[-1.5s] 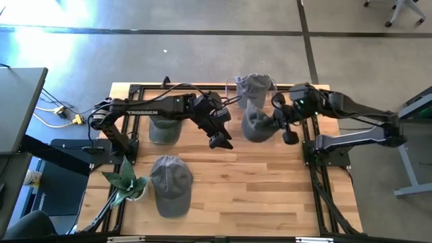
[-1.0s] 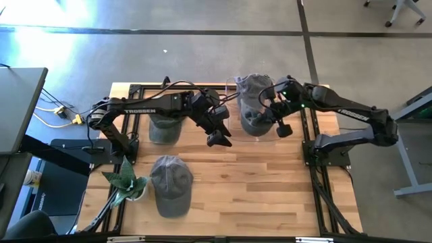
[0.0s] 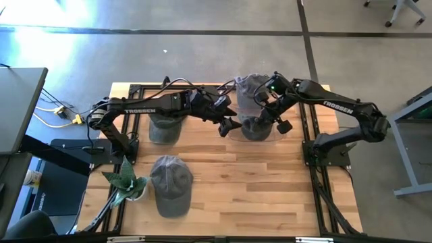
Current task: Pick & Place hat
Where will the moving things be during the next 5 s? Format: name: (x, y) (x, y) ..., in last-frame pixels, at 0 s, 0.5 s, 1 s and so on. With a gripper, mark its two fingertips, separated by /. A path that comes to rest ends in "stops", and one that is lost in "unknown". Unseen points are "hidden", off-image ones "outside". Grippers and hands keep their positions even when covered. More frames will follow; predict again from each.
robot's left gripper: (237, 115)/(242, 125) (235, 110)/(241, 120) (233, 105)/(240, 114) (233, 101)/(240, 111) (234, 105)/(240, 114) (233, 107)/(239, 116) (202, 112)/(212, 119) (164, 122)/(175, 131) (150, 125)/(162, 131) (154, 136)/(161, 144) (156, 153)/(159, 165)
robot's right gripper: (258, 124)/(258, 123) (258, 121)/(257, 119) (261, 120)/(258, 114) (262, 118)/(259, 112) (264, 117)/(261, 108) (262, 108)/(261, 98) (251, 104)/(252, 96) (238, 120)/(238, 111) (243, 124)/(242, 115) (243, 122)/(243, 113) (232, 128)/(231, 118)

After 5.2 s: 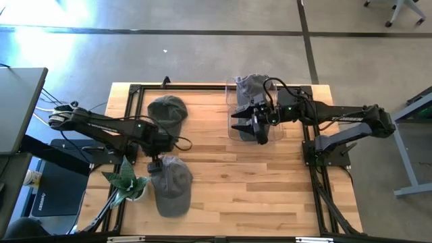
grey baseball cap: (171, 186) (178, 186) (188, 183) (211, 163) (218, 167) (220, 173) (221, 185) (221, 188) (219, 188) (230, 198) (244, 209)
robot's left gripper: (158, 154)/(160, 166) (169, 161)/(169, 169) (180, 168)/(180, 168) (199, 164)/(199, 164) (210, 163)/(210, 163) (212, 166)/(212, 166) (209, 174)/(209, 174) (211, 184)/(211, 184) (212, 182)/(212, 182) (208, 189)/(208, 189) (223, 191)/(219, 199)
robot's right gripper: (232, 127)/(232, 117) (233, 128)/(232, 118) (240, 135)/(240, 126) (252, 171)/(249, 161) (248, 182)/(246, 172) (235, 177)/(234, 162) (233, 184)/(231, 179) (241, 189)/(237, 184) (227, 191)/(222, 176) (244, 210)/(243, 209) (254, 210)/(254, 210)

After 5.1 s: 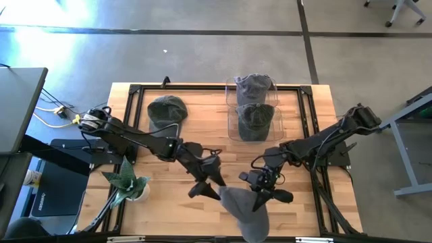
grey baseball cap: (247, 211) (247, 209) (246, 206) (245, 205) (242, 203) (239, 200) (242, 198) (244, 197) (243, 199) (242, 202) (241, 204)
robot's left gripper: (226, 191)/(220, 201) (236, 196)/(226, 207) (222, 210)/(213, 214) (225, 209)/(217, 213) (225, 208)/(221, 211) (227, 197)/(226, 198) (234, 181)/(233, 185) (231, 179)/(230, 184) (233, 175)/(233, 182) (238, 182)/(236, 190) (242, 170)/(240, 182)
robot's right gripper: (254, 210)/(254, 210) (250, 206)/(250, 205) (268, 205)/(267, 205) (266, 204)/(266, 204) (261, 204)/(261, 204) (252, 196)/(252, 196) (254, 197)/(254, 196) (263, 194)/(261, 186) (254, 191)/(253, 188) (258, 196)/(258, 196) (258, 197)/(257, 197)

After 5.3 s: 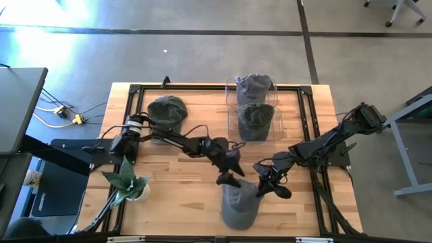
grey baseball cap: (241, 204) (242, 203) (243, 215) (237, 207) (233, 212) (232, 214) (240, 214) (246, 217) (246, 219) (245, 216) (245, 212)
robot's left gripper: (244, 179)/(240, 189) (235, 200)/(231, 205) (225, 216)/(224, 217) (228, 210)/(228, 210) (226, 212)/(226, 212) (227, 211)/(227, 211) (230, 205)/(230, 206) (232, 208)/(224, 213) (226, 211)/(226, 211) (225, 215)/(225, 215) (233, 198)/(232, 200)
robot's right gripper: (257, 196)/(257, 196) (257, 198)/(257, 198) (268, 208)/(268, 208) (259, 201)/(256, 197) (258, 195)/(251, 182) (246, 208)/(239, 195) (261, 220)/(259, 219) (266, 217)/(266, 217) (264, 215)/(263, 215) (265, 217)/(265, 217) (254, 203)/(252, 196)

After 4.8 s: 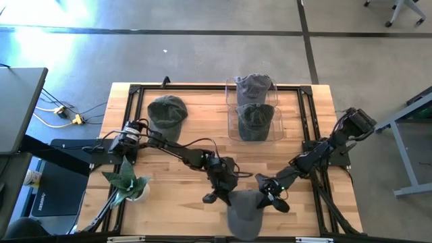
grey baseball cap: (245, 214) (244, 208) (243, 203) (240, 201) (239, 201) (239, 205) (240, 208) (241, 212) (242, 210) (244, 208) (245, 207)
robot's left gripper: (230, 205)/(230, 205) (233, 182)/(229, 187) (231, 182)/(227, 189) (222, 178)/(221, 187) (215, 177)/(217, 186) (221, 172)/(222, 181) (220, 186)/(222, 195) (229, 189)/(229, 198) (239, 186)/(240, 197) (239, 196)/(239, 203) (238, 202)/(238, 203)
robot's right gripper: (257, 208)/(255, 205) (256, 204)/(251, 195) (256, 200)/(251, 192) (246, 189)/(244, 184) (240, 184)/(237, 181) (241, 182)/(240, 180) (243, 186)/(240, 184) (246, 190)/(246, 190) (246, 190)/(246, 190) (245, 189)/(245, 189) (250, 174)/(250, 174)

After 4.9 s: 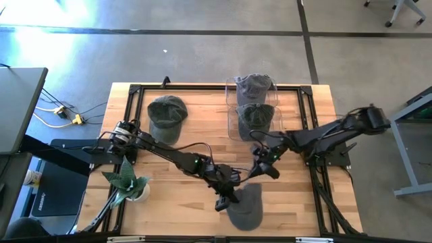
grey baseball cap: (245, 207) (245, 209) (245, 212) (246, 215) (246, 211) (245, 210) (243, 209) (246, 204) stops
robot's left gripper: (238, 202)/(238, 203) (238, 202)/(238, 203) (238, 201)/(238, 202) (235, 199)/(233, 206) (233, 202)/(233, 210) (229, 212)/(229, 212) (234, 208)/(234, 209) (236, 203)/(236, 203) (237, 200)/(237, 200) (235, 195)/(229, 204) (233, 198)/(230, 203)
robot's right gripper: (248, 178)/(248, 178) (261, 184)/(255, 176) (255, 196)/(249, 187) (262, 205)/(261, 204) (259, 200)/(258, 200) (267, 204)/(267, 204) (263, 202)/(262, 200) (269, 201)/(258, 191) (272, 205)/(270, 204) (268, 203)/(268, 202) (267, 203)/(266, 203)

